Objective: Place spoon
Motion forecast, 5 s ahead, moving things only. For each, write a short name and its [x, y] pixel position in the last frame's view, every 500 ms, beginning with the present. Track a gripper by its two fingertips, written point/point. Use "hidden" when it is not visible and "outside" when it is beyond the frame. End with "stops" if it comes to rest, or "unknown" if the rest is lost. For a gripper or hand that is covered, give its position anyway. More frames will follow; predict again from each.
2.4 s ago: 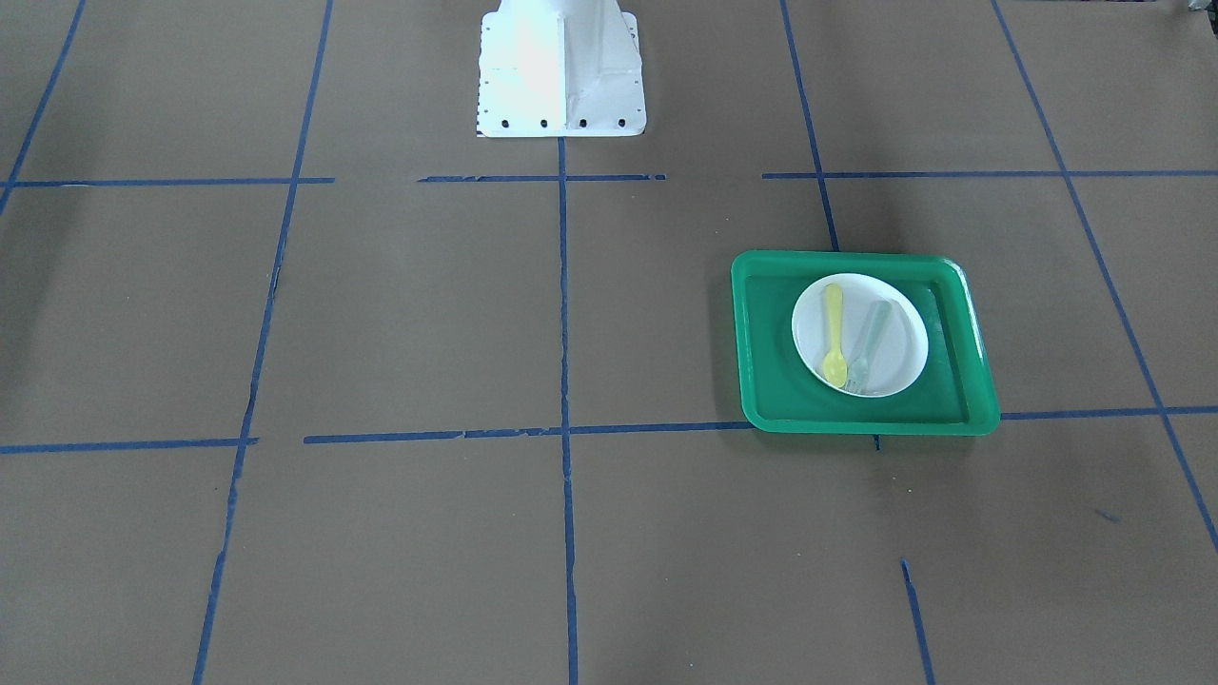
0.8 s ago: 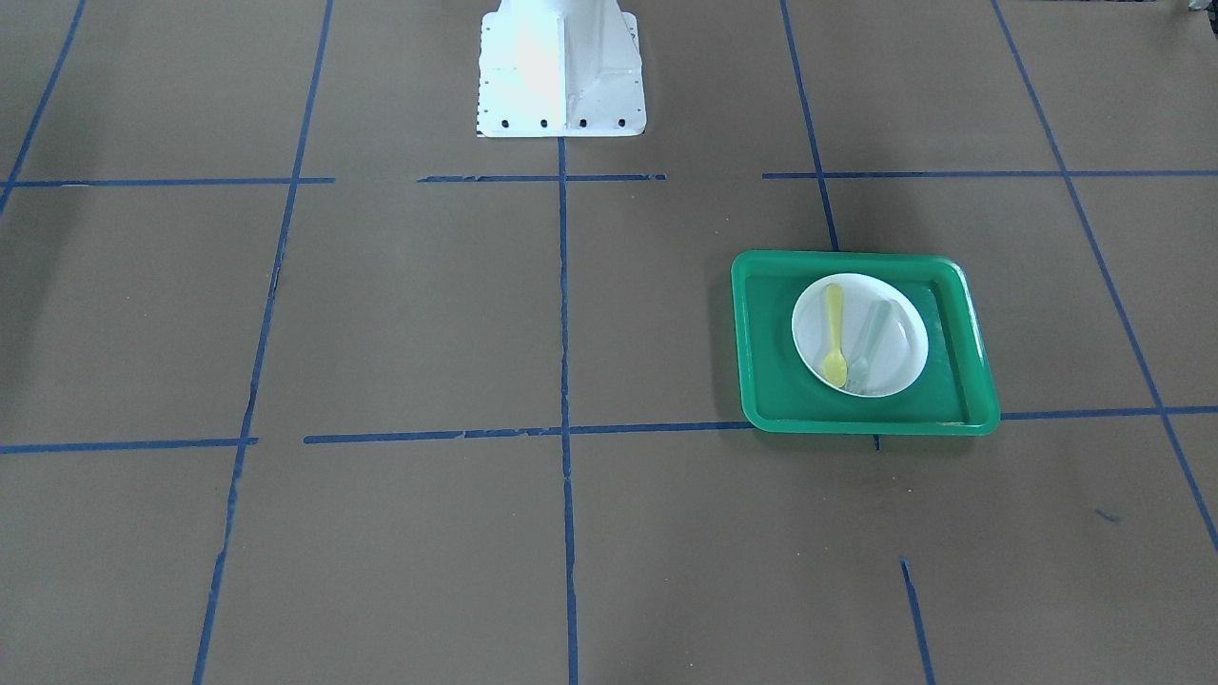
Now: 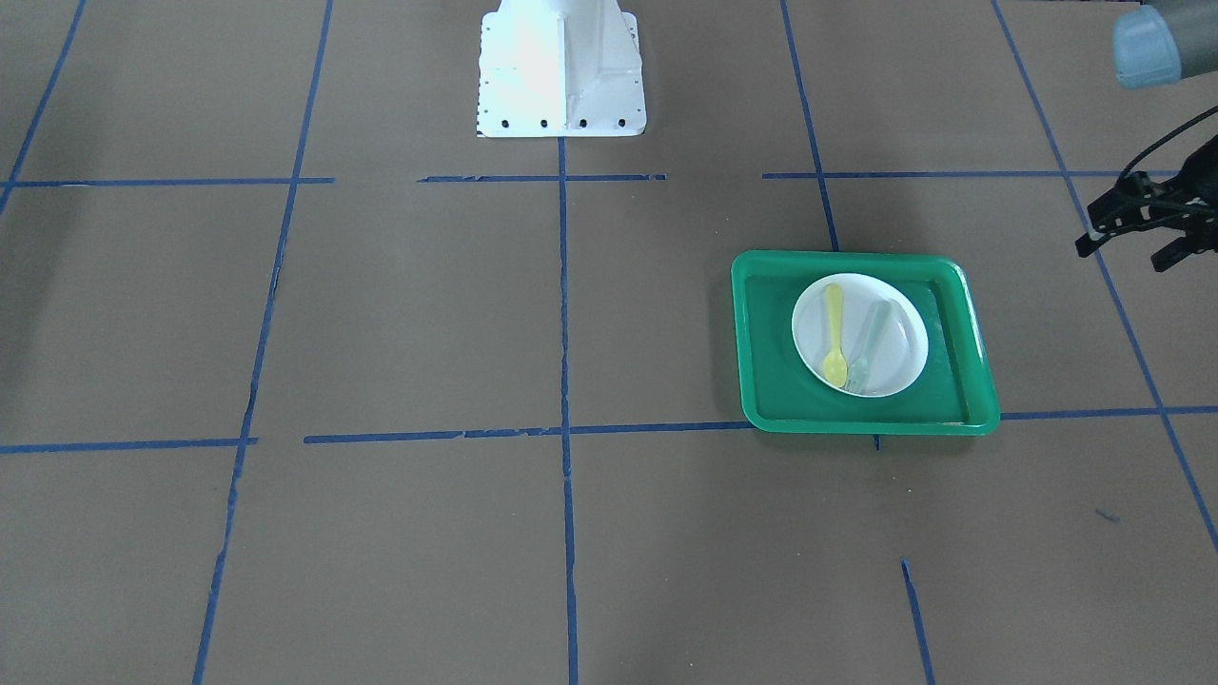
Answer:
robot's left gripper: [1154, 269]/[1083, 253] [993, 309]/[930, 296] [899, 336]/[847, 327] [865, 340]/[820, 333] [862, 342]/[820, 336] [854, 341]/[814, 334] [849, 340]/[811, 334] [846, 342]/[813, 337] [836, 341]/[822, 339] [833, 336]/[822, 334] [821, 325]/[810, 324]

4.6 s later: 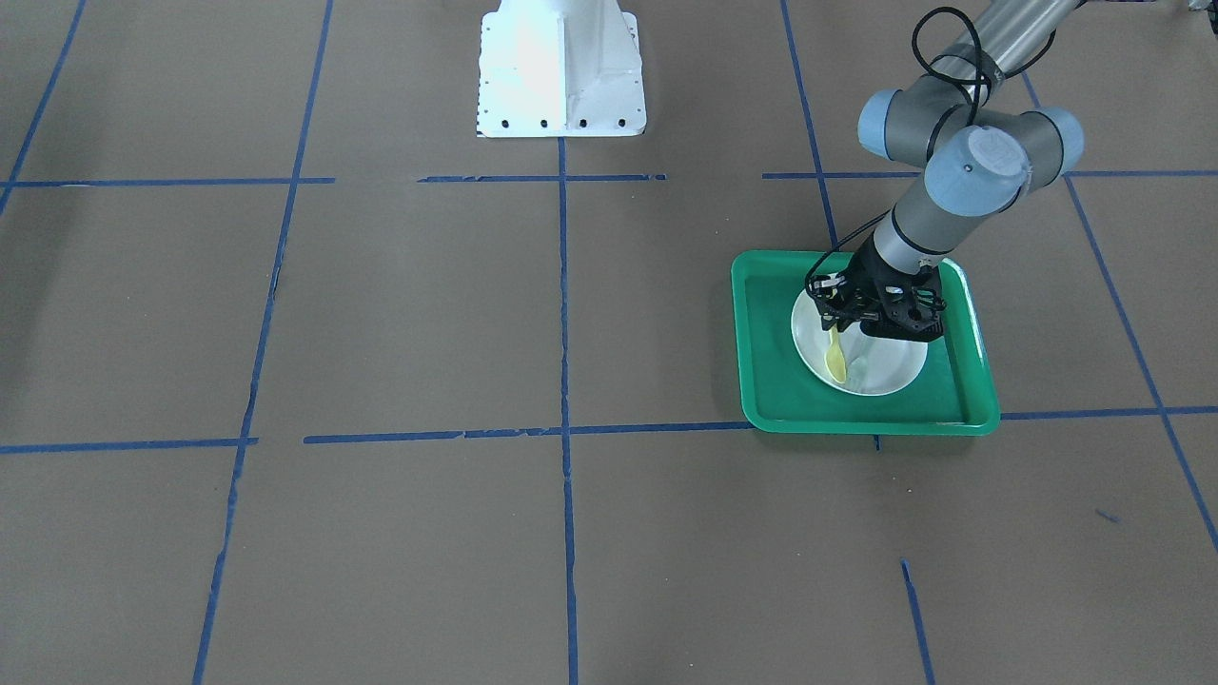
yellow plastic spoon: [834, 331] [811, 331] [789, 331] [777, 334] [772, 336] stops
robot's left gripper: [833, 333]/[822, 332] [816, 325]/[805, 325] [782, 332]/[771, 332] [773, 336]/[762, 336] [773, 338]/[761, 337] [780, 339]/[759, 339] [850, 369]/[828, 369] [1035, 386]/[997, 382] outside outside outside

